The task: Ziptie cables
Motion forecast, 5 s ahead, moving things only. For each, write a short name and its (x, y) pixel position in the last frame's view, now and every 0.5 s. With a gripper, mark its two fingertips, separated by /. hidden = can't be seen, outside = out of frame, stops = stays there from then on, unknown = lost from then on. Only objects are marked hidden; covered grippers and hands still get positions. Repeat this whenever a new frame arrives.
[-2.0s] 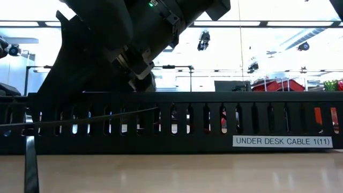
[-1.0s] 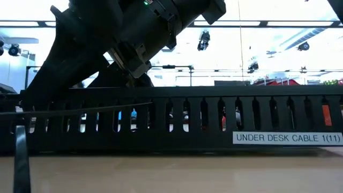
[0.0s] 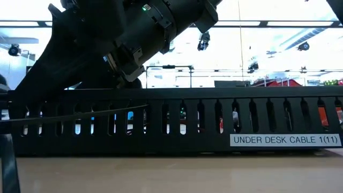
black slotted cable tray: (161, 121) (162, 122) (164, 123) (168, 124) (169, 124) (167, 124) (165, 124) (163, 123) (160, 121) (163, 122) (163, 122)
black zip tie: (8, 150) (11, 150) (16, 151) (32, 151) (61, 152) (84, 152) (81, 152) (76, 152) (62, 151) (56, 151) (46, 151)
black zip tie: (73, 116) (74, 118) (75, 122) (80, 124) (84, 128) (85, 128) (83, 126) (82, 124) (80, 120) stops
right gripper: (13, 105)/(56, 109) (15, 105)/(57, 109) (15, 106)/(58, 110) (27, 107)/(70, 110) (52, 101)/(86, 104) (68, 95)/(97, 98) (64, 105)/(91, 107) (59, 113)/(85, 114) (53, 112)/(77, 113) (53, 116)/(75, 116) (50, 117)/(74, 117)

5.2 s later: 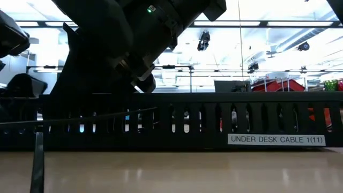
black slotted cable tray: (161, 122) (163, 122) (165, 123) (163, 123) (158, 123) (155, 123) (153, 122) (153, 123) (155, 123) (159, 123) (152, 124)
black zip tie: (39, 150) (46, 151) (53, 151) (46, 151) (32, 151) (24, 151) (17, 152) (15, 154) (26, 153) (36, 153) (22, 153)
black zip tie: (78, 121) (79, 122) (81, 124) (79, 123) (77, 122) (75, 123) (73, 124) (72, 127) (74, 127) (77, 128) (72, 127)
left gripper: (13, 128)/(26, 123) (19, 128)/(30, 124) (24, 128)/(35, 124) (28, 125)/(39, 123) (29, 122)/(40, 121) (25, 123)/(37, 122) (20, 124)/(31, 123) (16, 125)/(28, 123) (13, 125)/(26, 123) outside outside
right gripper: (47, 116)/(72, 116) (48, 117)/(74, 117) (50, 118)/(76, 117) (48, 118)/(74, 117) (44, 118)/(70, 118) (37, 119)/(64, 119) (27, 119)/(56, 119) (17, 120)/(47, 120) (12, 118)/(44, 118) (15, 114)/(49, 116) (8, 114)/(39, 117)

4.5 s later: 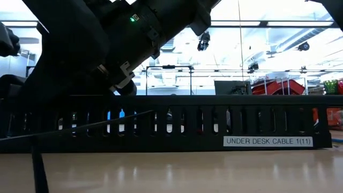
black slotted cable tray: (159, 123) (152, 124) (146, 124) (146, 124) (153, 123) (160, 123) (162, 123) (163, 123) (164, 124) stops
black zip tie: (36, 153) (22, 153) hidden hidden hidden (78, 152) (75, 152) (66, 152) (58, 152) (52, 152) (52, 152)
black zip tie: (77, 128) (72, 127) (68, 125) (68, 125) (74, 127) (80, 127) stops
right gripper: (15, 114)/(49, 116) (8, 114)/(39, 117) (2, 114)/(28, 117) (0, 112)/(24, 115) (13, 105)/(44, 108) (28, 103)/(62, 106) (31, 110)/(63, 111) (29, 110)/(63, 111) stops

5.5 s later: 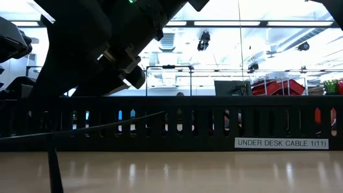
black slotted cable tray: (167, 124) (165, 124) (162, 124) (162, 124) (162, 124) (164, 124) (164, 124) (162, 124) (168, 124) (176, 125) (177, 125)
black zip tie: (52, 152) (43, 153) (35, 153) (33, 153) (29, 153) (31, 153) (28, 153) (26, 153) (53, 153) (76, 154) (77, 154)
black zip tie: (82, 130) (80, 129) (79, 128) (78, 128) (78, 128) (78, 127) (78, 127) (77, 127) (83, 129) (90, 131) (90, 131)
right gripper: (27, 112)/(64, 112) (18, 111)/(55, 111) (9, 110)/(46, 111) (1, 109)/(38, 111) (0, 109)/(38, 111) (0, 108)/(33, 111) (0, 109)/(29, 112) (0, 110)/(29, 113) (0, 110)/(34, 112) (0, 108)/(38, 111) (0, 105)/(38, 110)

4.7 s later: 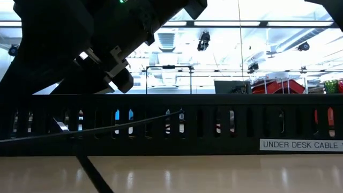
black zip tie: (80, 154) (74, 154) (79, 154) (79, 154) (72, 153) (69, 152) (77, 153) (68, 154) (69, 154) (71, 154) (72, 154)
black zip tie: (91, 131) (90, 131) (92, 131) (91, 130) (87, 122) (86, 122) (88, 123) (88, 128) stops
right gripper: (0, 107)/(39, 110) (0, 105)/(36, 109) (0, 105)/(40, 109) (0, 105)/(36, 109) (0, 103)/(25, 107) (0, 101)/(23, 106) (0, 102)/(36, 107) (0, 102)/(37, 108) (0, 99)/(33, 106) (0, 97)/(29, 106) (0, 98)/(29, 106)

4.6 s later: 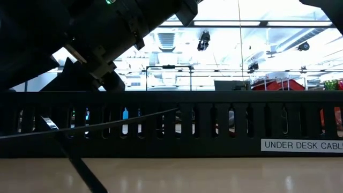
black zip tie: (71, 154) (73, 154) (75, 153) (77, 153) (73, 153) (94, 154) (104, 154) (113, 153) (126, 153) (115, 154) (115, 154)
right gripper: (0, 97)/(28, 106) (0, 99)/(29, 107) (0, 100)/(30, 107) (0, 102)/(31, 107) (0, 102)/(31, 107) (1, 108)/(44, 111) (6, 110)/(47, 112) (13, 110)/(53, 112) (18, 111)/(54, 113) (9, 111)/(49, 113) (1, 111)/(43, 114)

